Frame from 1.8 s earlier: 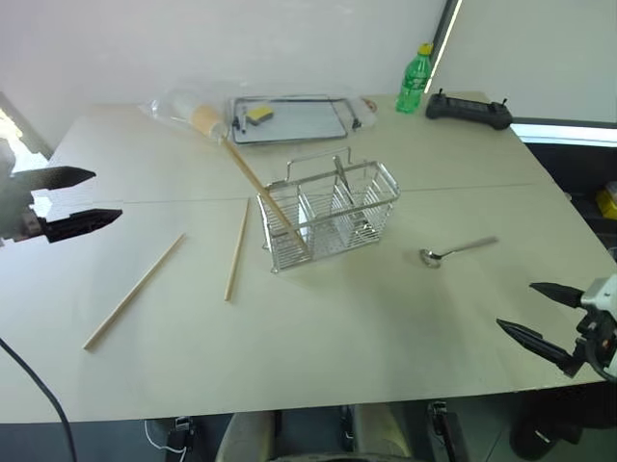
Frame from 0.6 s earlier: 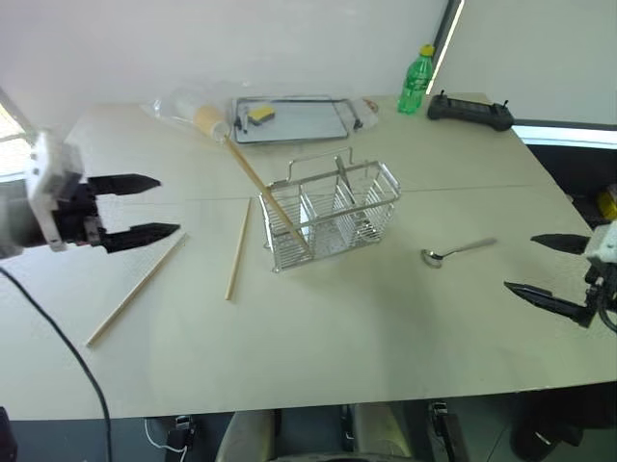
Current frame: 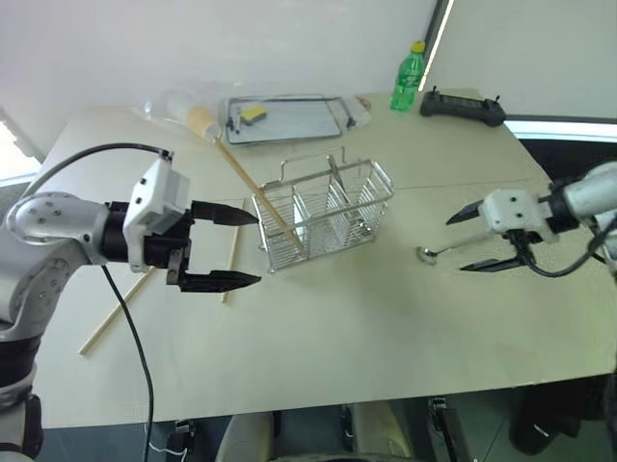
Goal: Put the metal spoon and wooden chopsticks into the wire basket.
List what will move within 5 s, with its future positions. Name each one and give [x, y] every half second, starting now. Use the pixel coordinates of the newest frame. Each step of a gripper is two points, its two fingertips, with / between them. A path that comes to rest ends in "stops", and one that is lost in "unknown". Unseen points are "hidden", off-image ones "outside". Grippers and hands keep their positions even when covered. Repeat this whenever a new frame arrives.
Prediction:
metal spoon: [451, 248] [451, 248] [451, 248] [451, 248] [451, 248] [448, 246] [445, 242] [448, 206] [430, 130] [378, 123] [358, 185]
left gripper: [259, 220]/[261, 278] [264, 224]/[271, 284] [265, 224]/[270, 285] [266, 223]/[270, 285] [267, 222]/[269, 286] [267, 218]/[269, 283] [265, 211]/[269, 276] [260, 193]/[266, 255] [262, 176]/[269, 238] [265, 168]/[272, 229] [233, 145]/[248, 199]
right gripper: [445, 223]/[459, 269] [443, 237]/[456, 274] [440, 238]/[451, 268] [438, 240]/[445, 261] [436, 233]/[442, 260] [440, 238]/[442, 253] [441, 241]/[440, 245] [443, 210]/[442, 214] [427, 139]/[424, 144] [378, 103]/[366, 115] [401, 131]/[380, 163]

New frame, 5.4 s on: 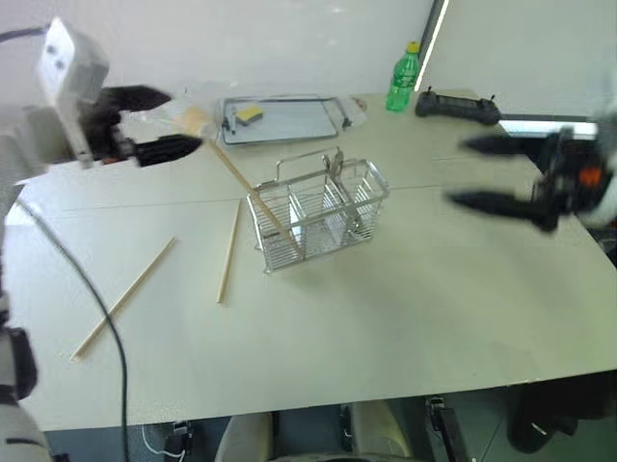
metal spoon: [344, 189] [350, 189] [358, 190] [363, 191] [365, 192] stops
wooden chopstick: [124, 298] [133, 293] [142, 288] [147, 279] [144, 259] [154, 211] [231, 154] [308, 96] [314, 190] stops
wooden chopstick: [229, 252] [235, 251] [243, 249] [247, 248] stops
left gripper: [173, 97]/[203, 142] [152, 153]/[183, 186] [164, 207]/[189, 230] [178, 233]/[194, 246] [185, 223]/[190, 227] [178, 156]/[182, 159] [244, 87]/[250, 90] [310, 18]/[317, 21] [297, 52]/[326, 60] [285, 17]/[326, 29] outside
right gripper: [459, 144]/[444, 196] [439, 193]/[429, 242] [431, 206]/[417, 255] [428, 210]/[411, 258] [427, 216]/[411, 264] [431, 226]/[416, 272] [432, 236]/[415, 280] [433, 246]/[414, 288] [423, 246]/[403, 290] [415, 244]/[396, 289] [414, 243]/[396, 287]

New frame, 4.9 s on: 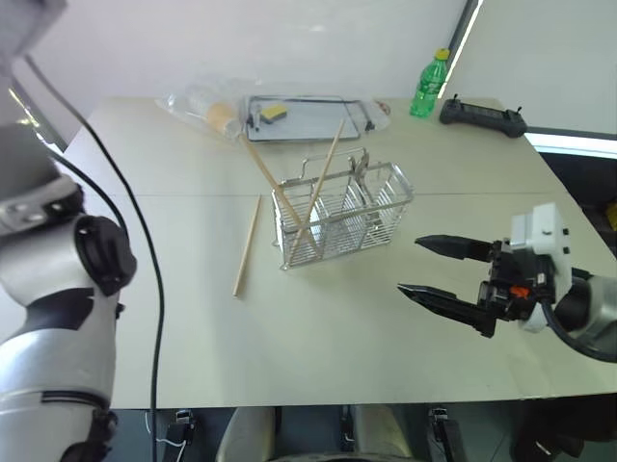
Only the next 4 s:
wooden chopstick: [249, 246] [249, 246] [248, 247] [243, 247] [243, 247] [242, 246] [241, 194] [240, 107] [239, 21]
left gripper: outside outside [205, 119]/[227, 136] [237, 189]/[258, 200] [242, 206]/[266, 216] [254, 209]/[265, 215] outside outside outside
right gripper: [415, 241]/[397, 285] [410, 248]/[393, 295] [403, 252]/[387, 301] [389, 244]/[372, 292] [387, 239]/[369, 287] [391, 242]/[373, 288] [398, 248]/[380, 293] [408, 250]/[389, 294] [417, 252]/[397, 295]

